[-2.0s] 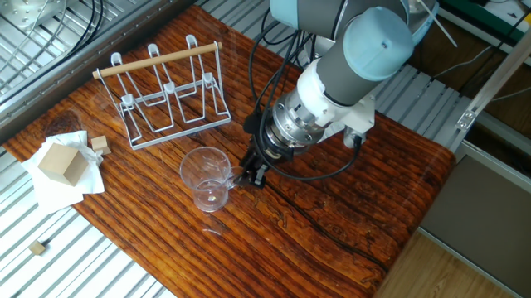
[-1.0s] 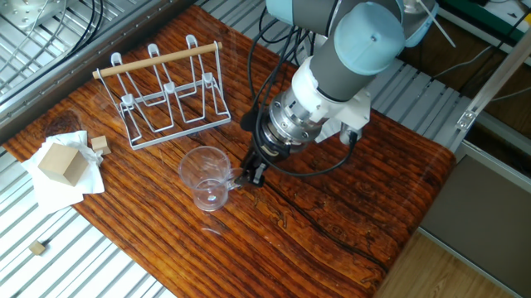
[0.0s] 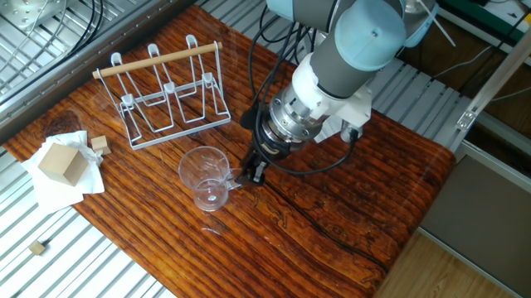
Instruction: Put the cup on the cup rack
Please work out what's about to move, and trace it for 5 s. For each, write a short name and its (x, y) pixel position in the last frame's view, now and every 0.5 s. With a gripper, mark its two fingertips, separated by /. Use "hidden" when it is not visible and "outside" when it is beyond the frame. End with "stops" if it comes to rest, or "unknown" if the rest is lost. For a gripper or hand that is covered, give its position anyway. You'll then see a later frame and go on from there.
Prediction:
clear plastic cup with handle: (207, 178) (207, 178) (208, 178) (208, 177) (206, 174) (194, 184) (182, 194) (163, 203) (148, 210) (146, 210) (154, 205)
gripper: (246, 164)/(241, 180) (244, 165)/(239, 181) (242, 166)/(238, 181) (240, 170)/(237, 181) (234, 177)/(234, 178) (228, 185)/(228, 186) (209, 200)/(209, 201) (186, 213)/(186, 213) (170, 220)/(170, 220) (170, 219)/(170, 220) (166, 215)/(165, 215)

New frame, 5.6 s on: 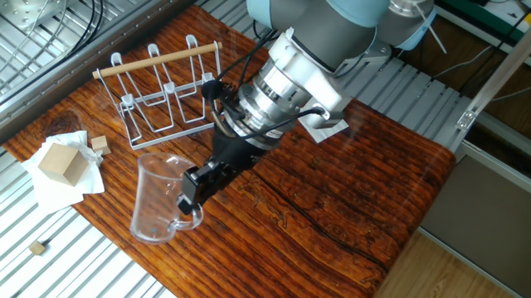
clear plastic cup with handle: (163, 199) (176, 194) (190, 189) (205, 184) (216, 183) (221, 185) (214, 189) (211, 188) (214, 183) (218, 172) (222, 163)
gripper: (181, 208)/(180, 208) (192, 203)/(191, 203) (206, 198)/(206, 199) (221, 193)/(220, 193) (233, 190)/(233, 190) (235, 194)/(234, 194) (227, 197)/(226, 197) (224, 197)/(223, 197) (227, 192)/(226, 192) (233, 178)/(232, 178) (233, 173)/(233, 173)

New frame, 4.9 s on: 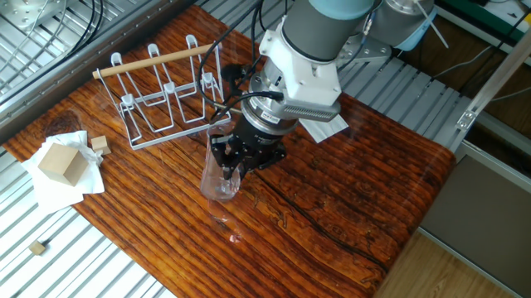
clear plastic cup with handle: (222, 163) (235, 164) (251, 165) (262, 165) (258, 157) (257, 147) (258, 130) (264, 130) stops
gripper: (233, 174)/(233, 173) (247, 173)/(246, 173) (267, 174)/(267, 174) (268, 172)/(267, 172) (262, 163)/(261, 163) (264, 152)/(264, 152) (269, 142)/(268, 142) (274, 143)/(273, 143) (275, 137)/(274, 137) (278, 141)/(277, 141) (274, 144)/(274, 144)

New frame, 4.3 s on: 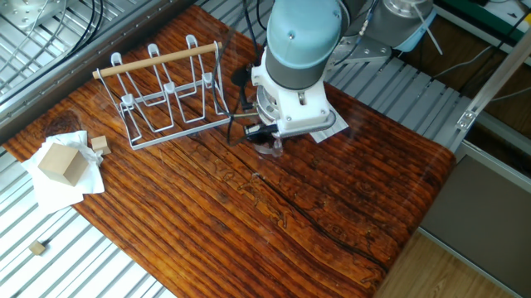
clear plastic cup with handle: (266, 127) (264, 127) (263, 129) (260, 129) (260, 134) (260, 139) (259, 148) (256, 153) (251, 152) stops
gripper: (277, 138)/(277, 138) (276, 143)/(276, 143) (275, 146)/(274, 146) (272, 146)/(271, 146) (271, 148)/(271, 148) (270, 154)/(270, 154) (270, 164)/(269, 164) (269, 169)/(268, 169) (269, 168)/(261, 170) (272, 167)/(258, 172) (277, 167)/(257, 175)

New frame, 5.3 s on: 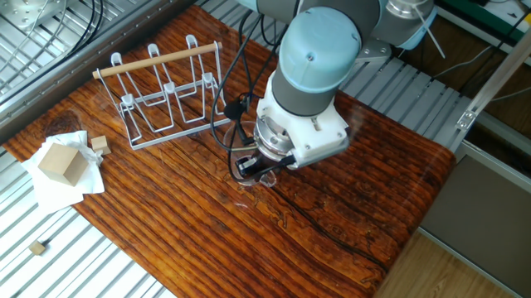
gripper: (279, 167)/(257, 176) (281, 165)/(259, 173) (273, 160)/(267, 162) (248, 138)/(247, 138) (233, 131)/(233, 132) (222, 121)/(221, 122) (214, 115)/(213, 115) (214, 116)/(214, 116) (225, 121)/(224, 121) (247, 138)/(247, 138) (269, 158)/(268, 158)

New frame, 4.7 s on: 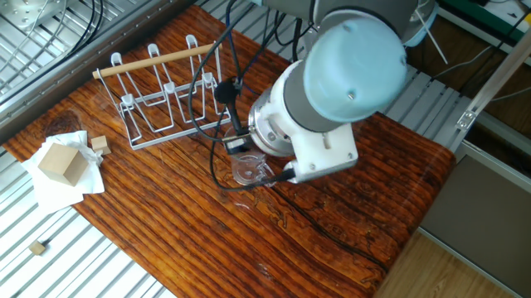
gripper: (254, 143)/(253, 143) (272, 162)/(271, 162) (284, 173)/(283, 173) (284, 173)/(283, 173) (284, 171)/(283, 171) (285, 174)/(284, 173) (280, 175)/(279, 174) (274, 172)/(274, 172) (271, 170)/(270, 170) stops

